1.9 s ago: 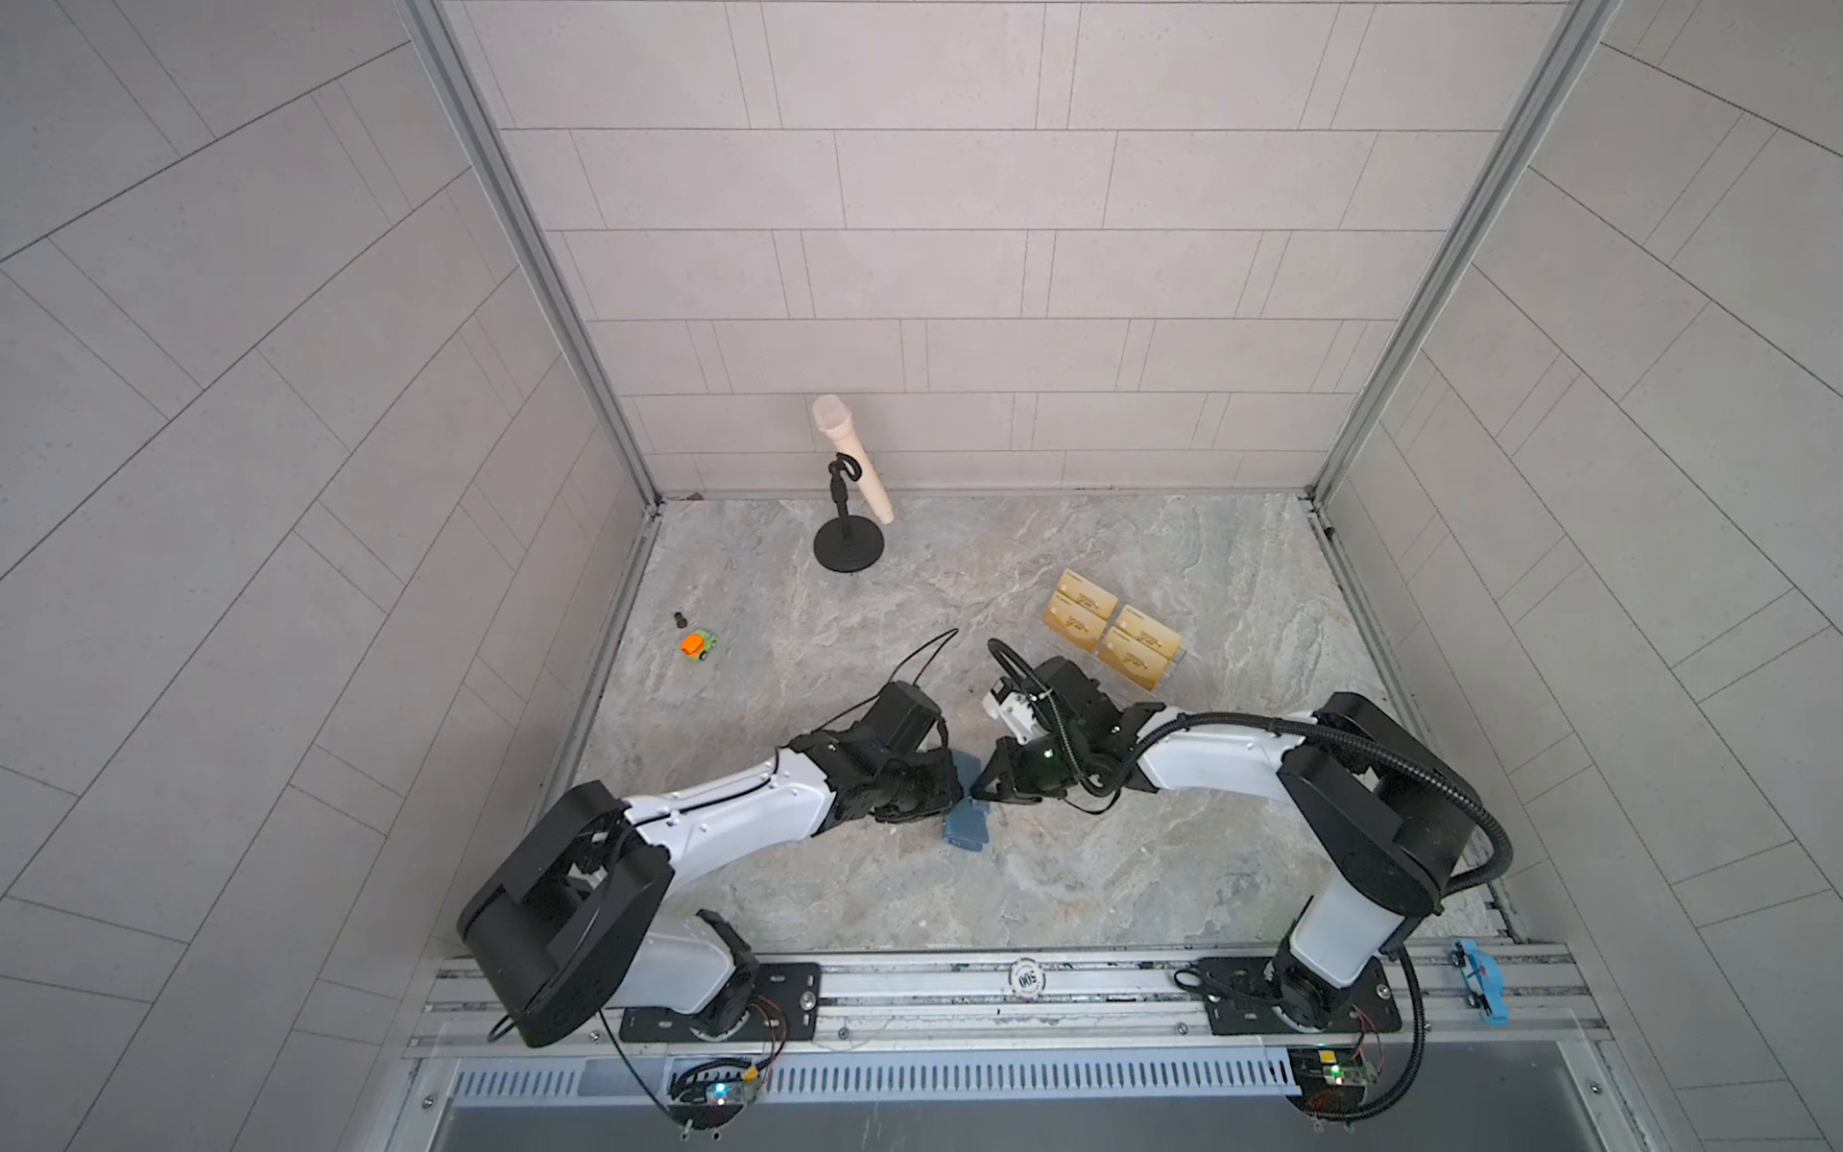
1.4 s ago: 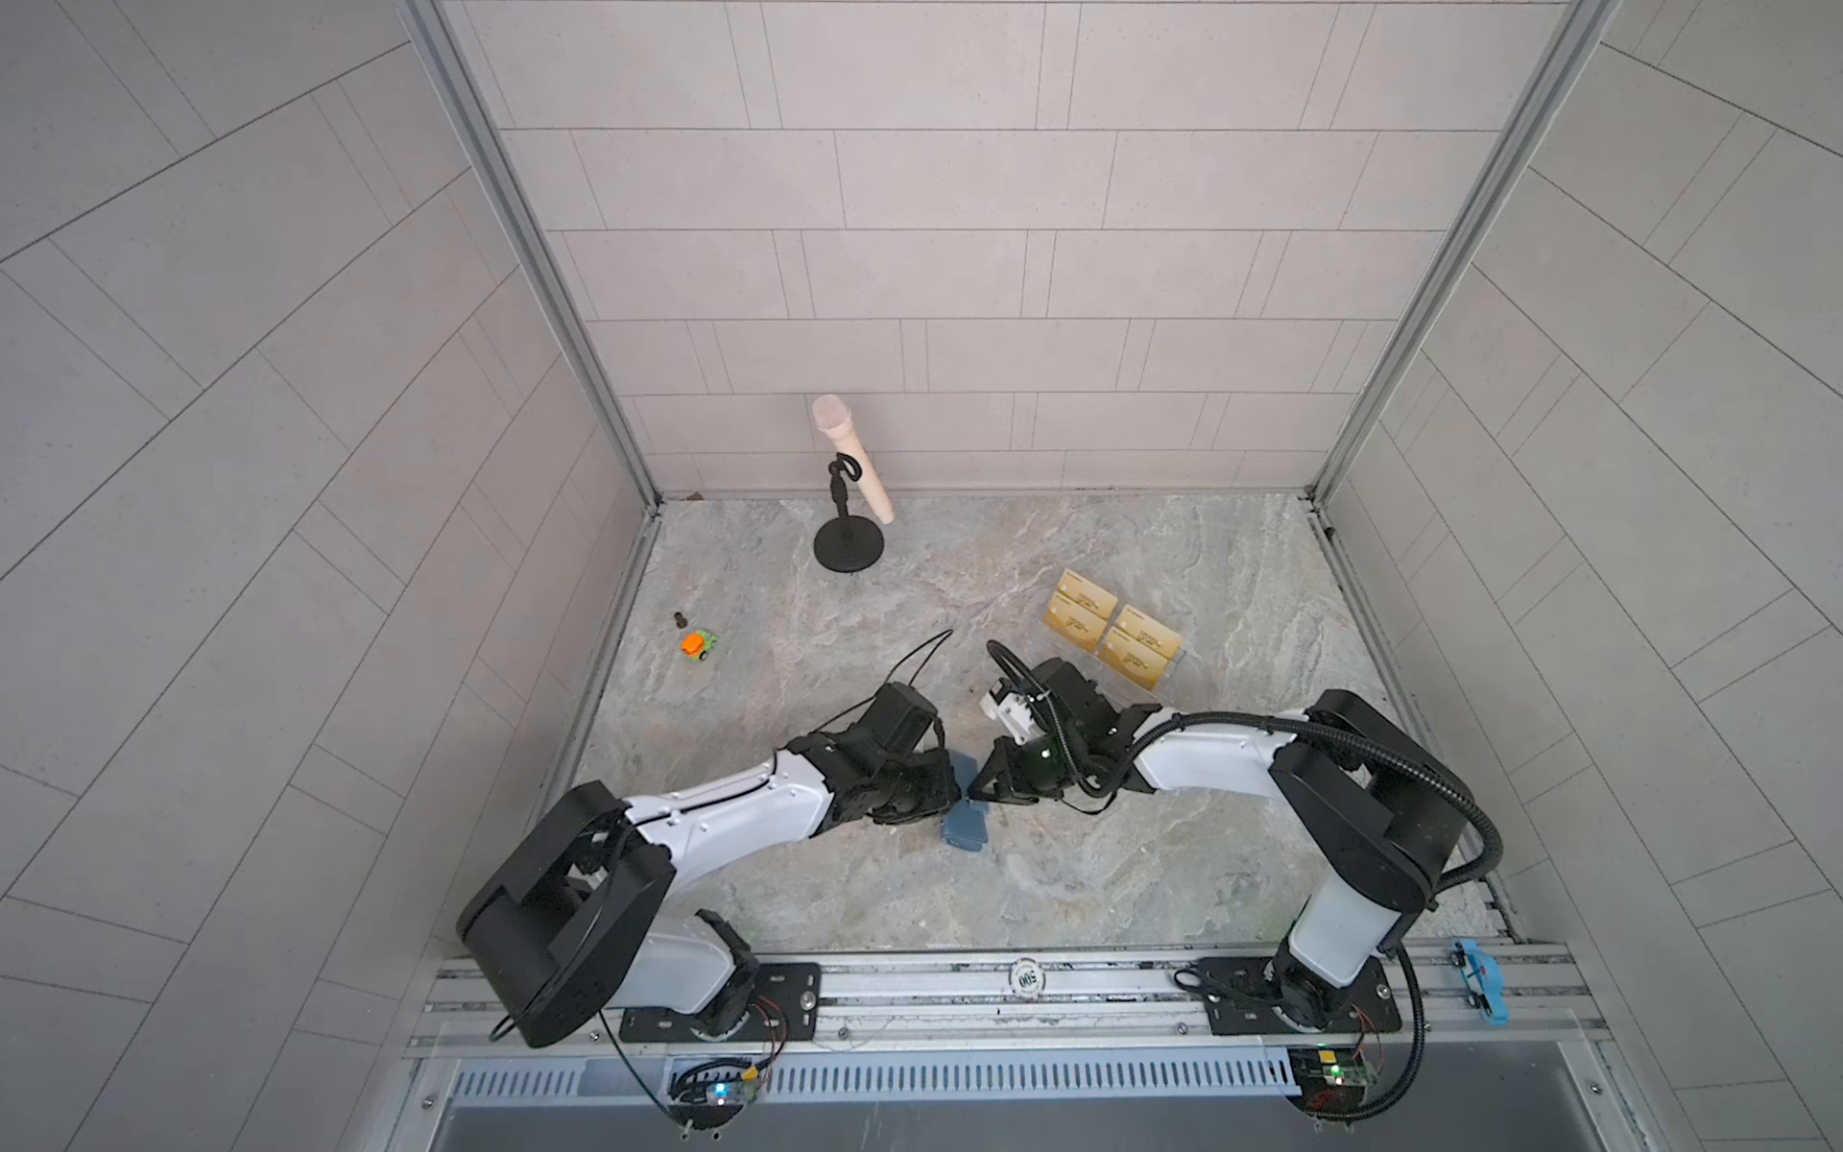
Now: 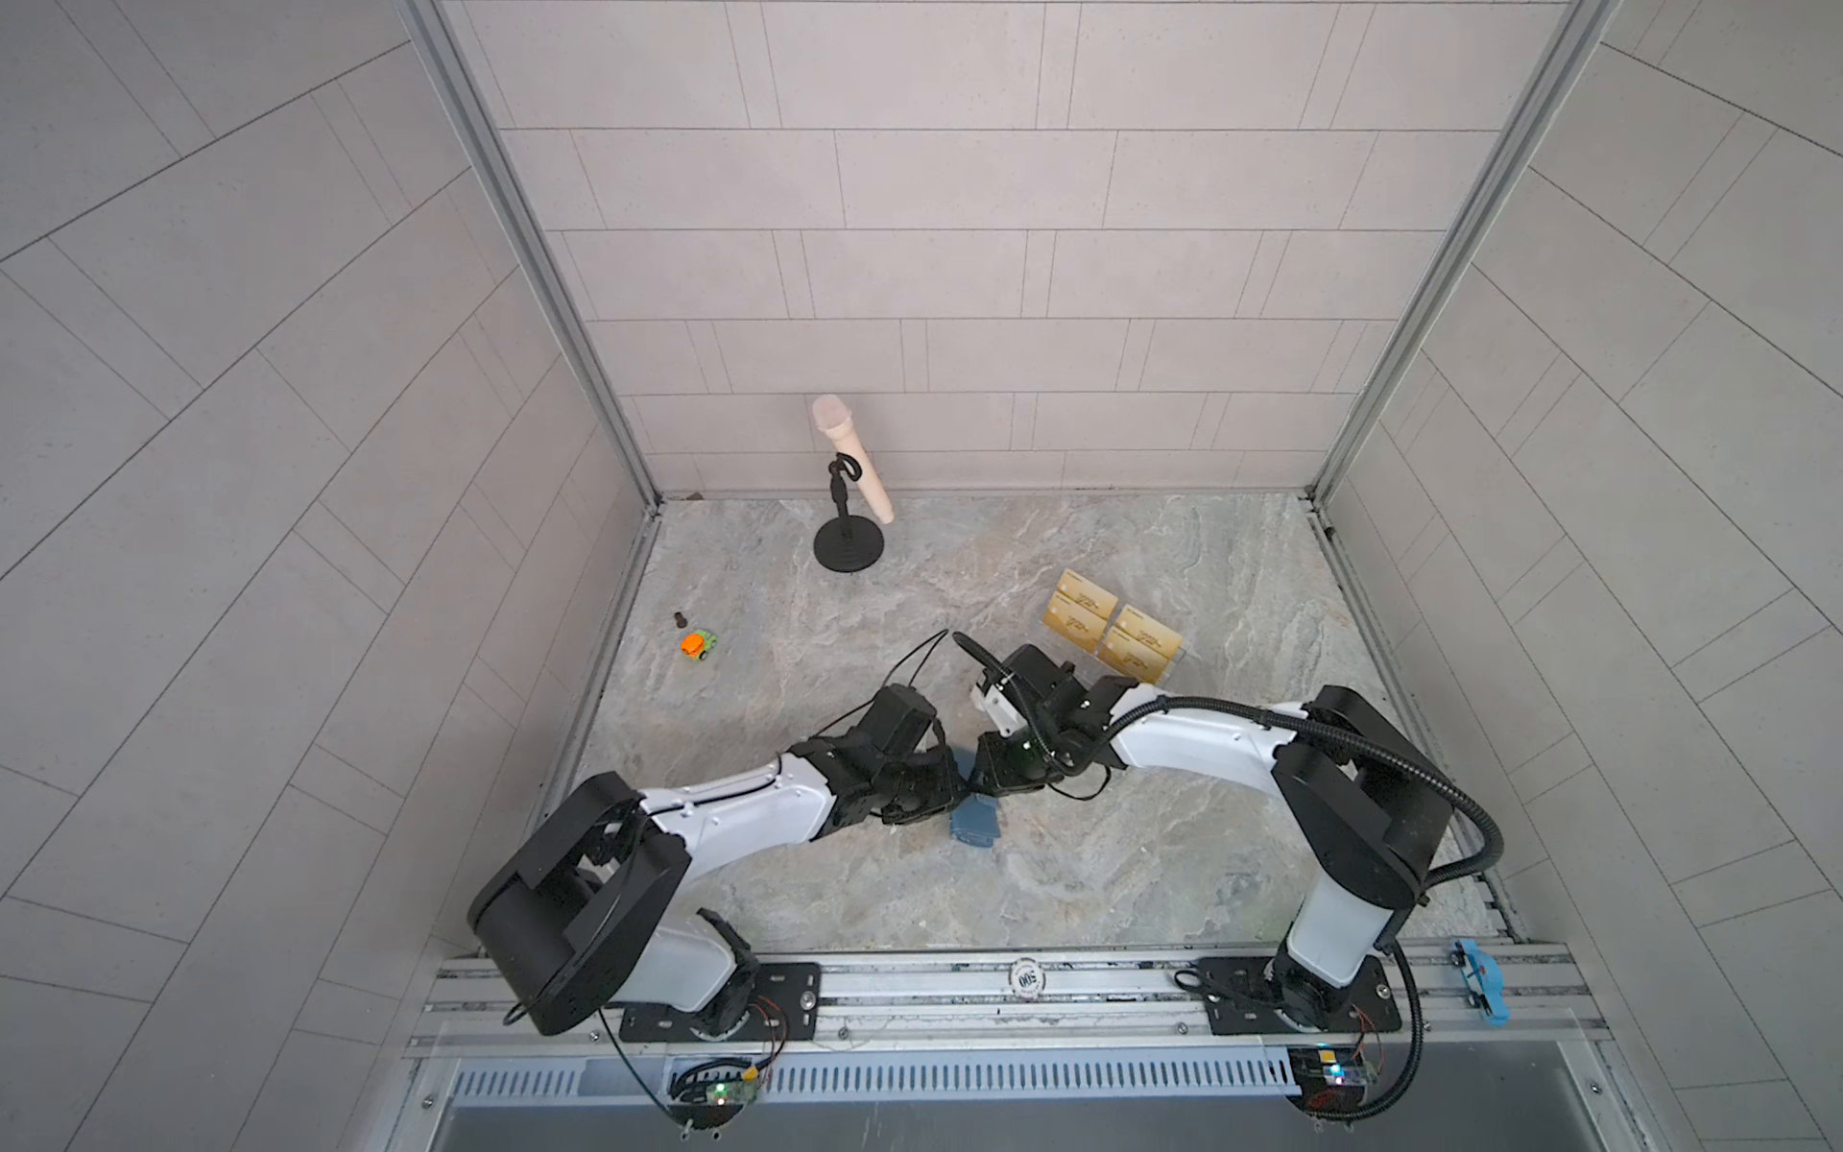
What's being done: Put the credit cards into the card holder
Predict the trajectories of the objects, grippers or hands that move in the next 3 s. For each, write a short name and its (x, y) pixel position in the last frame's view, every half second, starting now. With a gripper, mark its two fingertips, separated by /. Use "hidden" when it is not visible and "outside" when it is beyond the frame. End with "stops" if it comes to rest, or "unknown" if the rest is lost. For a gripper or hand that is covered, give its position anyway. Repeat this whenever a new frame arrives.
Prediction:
left gripper: (971, 795)/(965, 780) (982, 789)/(971, 766) (945, 766)/(945, 714) (809, 720)/(795, 671) (684, 697)/(790, 680) (692, 674)/(795, 658) (700, 651)/(801, 636)
right gripper: (973, 792)/(971, 780) (965, 755)/(953, 734) (996, 737)/(976, 708) (1155, 683)/(1149, 631) (1194, 672)/(1325, 690) (1189, 664)/(1316, 685) (1184, 657)/(1307, 680)

